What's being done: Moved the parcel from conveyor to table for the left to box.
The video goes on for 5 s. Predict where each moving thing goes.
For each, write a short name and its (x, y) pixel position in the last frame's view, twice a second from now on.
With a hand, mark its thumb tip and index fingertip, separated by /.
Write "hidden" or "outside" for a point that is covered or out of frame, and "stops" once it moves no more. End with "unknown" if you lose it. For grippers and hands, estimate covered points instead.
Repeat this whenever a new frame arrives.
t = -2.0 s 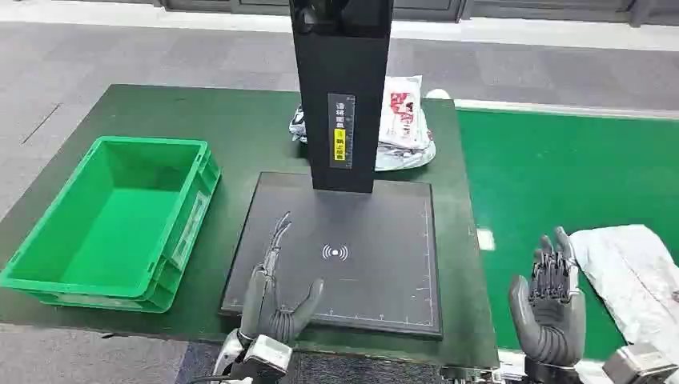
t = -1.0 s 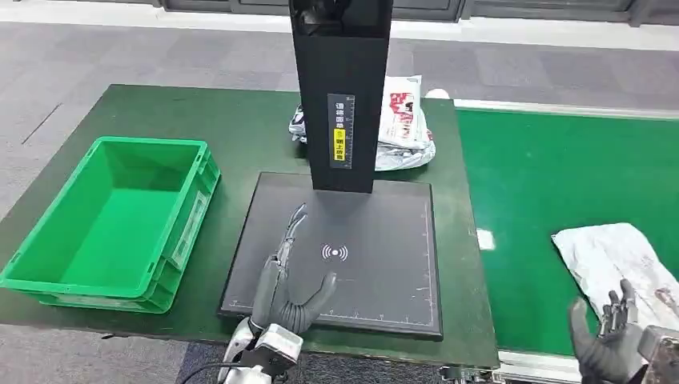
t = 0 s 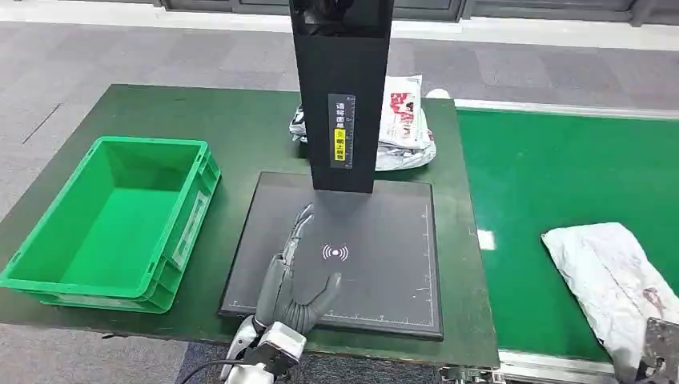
plain white mailer parcel: (613, 291) (607, 291) (602, 291) (598, 291) (587, 287) (572, 270) (556, 250) (540, 230) (509, 203) (390, 212) (372, 214)
left robot hand: (337, 274)/(312, 205) (343, 276)/(319, 206) (348, 278)/(325, 207) (348, 276)/(325, 207) (348, 278)/(325, 208) (348, 279)/(325, 210) (347, 281)/(325, 213) stops
right robot hand: (621, 355)/(663, 350) (615, 353)/(657, 340) (610, 352)/(651, 330) (595, 325)/(631, 301) (580, 308)/(611, 291) (569, 290)/(594, 278) (558, 271)/(579, 263) (547, 251)/(563, 248) (508, 219)/(529, 220) (404, 225)/(428, 219) (378, 235)/(401, 229)

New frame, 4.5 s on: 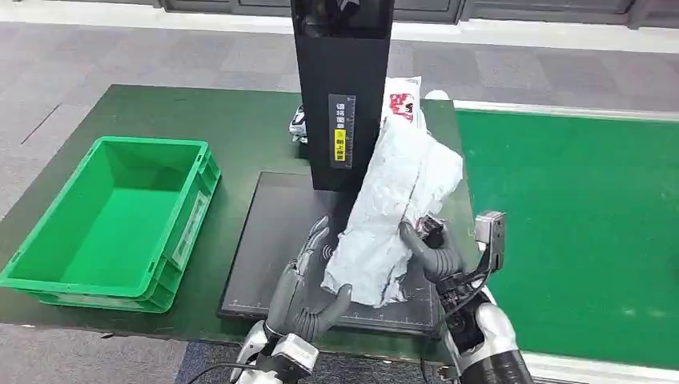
plain white mailer parcel: (390, 212) (372, 214) (354, 217) (364, 206) (370, 213) (371, 215) (371, 215) (371, 215) (371, 215) (370, 215) (361, 212)
crumpled white bag with red and black print: hidden hidden hidden hidden (677, 265) (677, 271) (676, 279) (675, 284) (674, 289) stops
left robot hand: (347, 286)/(327, 219) (344, 284)/(322, 216) (342, 281)/(317, 214) (333, 280)/(306, 215) (329, 282)/(301, 216) (329, 280)/(304, 216) (328, 277)/(306, 214) (345, 249)/(352, 203) (351, 240)/(369, 197) (353, 249)/(376, 212) (342, 234)/(348, 214)
right robot hand: (404, 225)/(428, 219) (378, 235)/(401, 229) (352, 246)/(374, 239) (369, 237)/(372, 218) (409, 223)/(413, 197) (449, 231)/(465, 185) (485, 240)/(511, 185) (542, 254)/(576, 198) (552, 256)/(586, 200) (558, 257)/(592, 202) (559, 252)/(594, 196)

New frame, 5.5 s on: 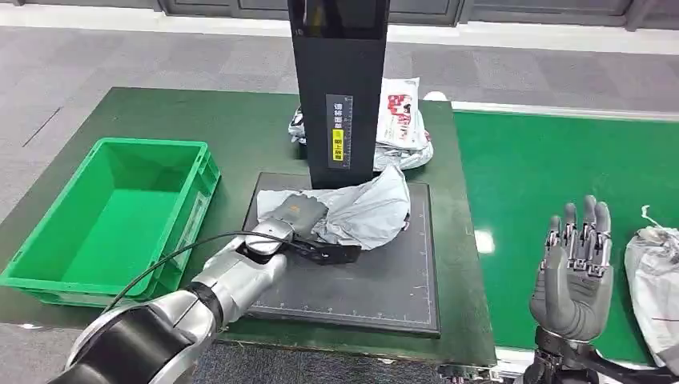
plain white mailer parcel: (342, 211) (327, 185) (297, 157) (258, 139) (119, 146) (18, 167) (31, 162) (60, 186) (76, 200) (83, 209) (87, 214)
crumpled white bag with red and black print: (668, 294) (667, 295) (665, 296) (663, 297) (659, 297) (655, 297) (650, 297) (646, 297) (640, 297) (634, 296) (628, 296)
left robot hand: (319, 227)/(326, 208) (301, 206)/(300, 180) (275, 202)/(266, 173) (241, 204)/(228, 176) (132, 220)/(110, 202) (30, 230)/(6, 223) (37, 223)/(11, 207) (61, 227)/(23, 195) (91, 221)/(47, 181) (159, 214)/(124, 172) (203, 221)/(178, 175)
right robot hand: (556, 249)/(590, 197) (560, 270)/(596, 219) (572, 283)/(611, 235) (586, 295)/(626, 248) (598, 303)/(640, 258) (591, 298)/(632, 254) (586, 297)/(628, 252) (586, 297)/(626, 252) (587, 297)/(626, 252) (594, 296)/(633, 255) (594, 290)/(635, 257)

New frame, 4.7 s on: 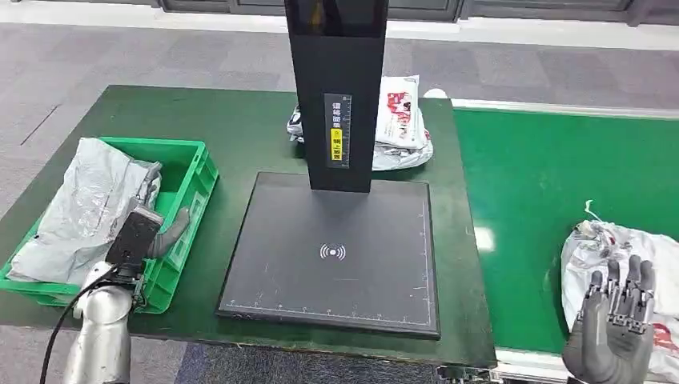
crumpled white bag with red and black print: (631, 296) (626, 295) (620, 295) (613, 294) (606, 292) (583, 290) (544, 278) (529, 234) (501, 200) (429, 215) (357, 230)
left robot hand: (186, 211)/(155, 169) (215, 228)/(193, 179) (242, 242)/(228, 189) (263, 247)/(251, 193) (284, 252)/(275, 198) (298, 255)/(291, 200) (298, 255)/(289, 199) (294, 258)/(283, 201) (293, 261)/(281, 203) (291, 265)/(279, 205) (289, 269)/(277, 207)
right robot hand: (596, 296)/(635, 257) (593, 287)/(635, 258) (590, 282)/(634, 262) (591, 299)/(629, 278) (592, 315)/(624, 295) (581, 317)/(606, 299) (551, 292)/(572, 282) (536, 254)/(555, 248) (515, 229)/(528, 221) (446, 240)/(461, 230) (377, 251)/(394, 239)

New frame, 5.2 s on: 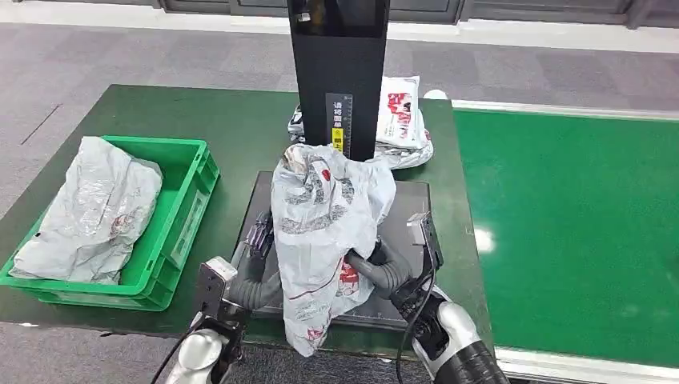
crumpled white bag with red and black print: (328, 236) (335, 240) (366, 244) (421, 210) (431, 204) (406, 208) (369, 214) (324, 224) (293, 233) (295, 241) (294, 250)
flat white parcel with red logo: hidden hidden hidden (677, 265) (676, 270) (674, 274) (673, 278) (671, 280) (670, 283) stops
left robot hand: (289, 270)/(276, 208) (280, 258)/(260, 202) (233, 231)/(184, 185) (167, 210)/(84, 166) (161, 207)/(70, 162) (177, 202)/(89, 155) (191, 200)/(108, 151) (204, 198)/(126, 149) (210, 198)/(136, 148) (199, 203)/(125, 155) (192, 214)/(116, 165)
right robot hand: (349, 256)/(367, 243) (359, 260)/(379, 248) (393, 275)/(415, 260) (443, 257)/(466, 241) (453, 251)/(475, 235) (434, 232)/(450, 225) (399, 232)/(411, 224) (353, 245)/(365, 229) (323, 257)/(335, 234) (355, 251)/(347, 232) (408, 251)/(399, 224)

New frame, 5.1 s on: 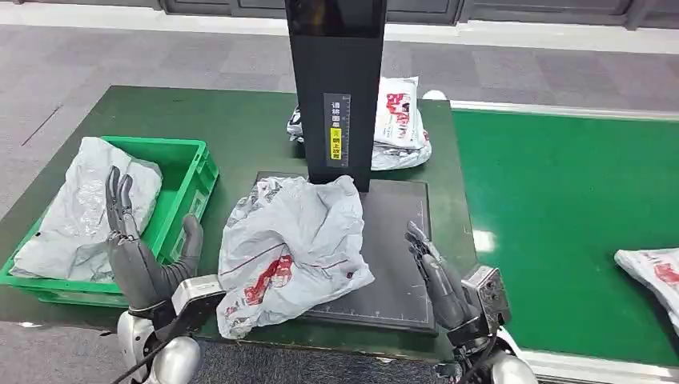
crumpled white bag with red and black print: (293, 252) (294, 254) (290, 250) (285, 246) (260, 224) (221, 189) (154, 136) (93, 111) (70, 123) (96, 155) (121, 176)
flat white parcel with red logo: (666, 287) (664, 289) (660, 289) (657, 290) (653, 291) (649, 293) (644, 293) (639, 293) (634, 293) (630, 293) (627, 293)
left robot hand: (191, 216)/(115, 168) (245, 227)/(224, 178) (258, 235)/(244, 192) (267, 243)/(254, 207) (247, 240)/(234, 207) (208, 230)/(193, 197) (158, 211)/(132, 172) (95, 179)/(62, 143) (66, 174)/(32, 139) (95, 192)/(69, 161) (123, 199)/(104, 173)
right robot hand: (418, 252)/(411, 223) (458, 256)/(442, 215) (473, 257)/(471, 206) (482, 258)/(496, 197) (489, 263)/(511, 200) (495, 270)/(519, 209) (501, 275)/(527, 213) (501, 275)/(528, 213) (501, 269)/(527, 209) stops

